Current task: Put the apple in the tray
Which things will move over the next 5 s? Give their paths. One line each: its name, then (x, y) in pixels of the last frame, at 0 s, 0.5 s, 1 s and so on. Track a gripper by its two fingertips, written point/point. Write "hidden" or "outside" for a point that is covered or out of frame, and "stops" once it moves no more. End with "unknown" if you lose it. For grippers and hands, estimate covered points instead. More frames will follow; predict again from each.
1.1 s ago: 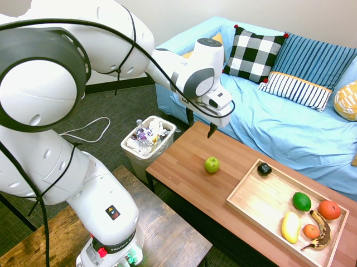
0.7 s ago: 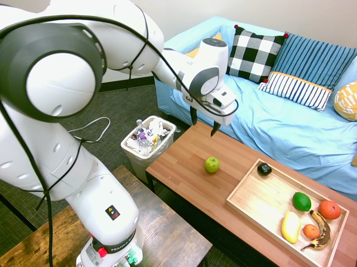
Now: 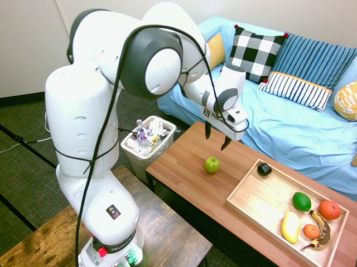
green apple: (211, 165) (211, 165) (211, 165) (211, 165) (212, 164) (224, 157) (252, 153) (268, 174) (283, 194) stops
gripper: (205, 143)/(193, 134) (205, 151)/(194, 142) (205, 158)/(194, 149) (202, 162)/(192, 153) (202, 163)/(191, 154) (211, 152)/(202, 145) (241, 152)/(234, 143) (267, 180)/(261, 168) (266, 191)/(261, 179) stops

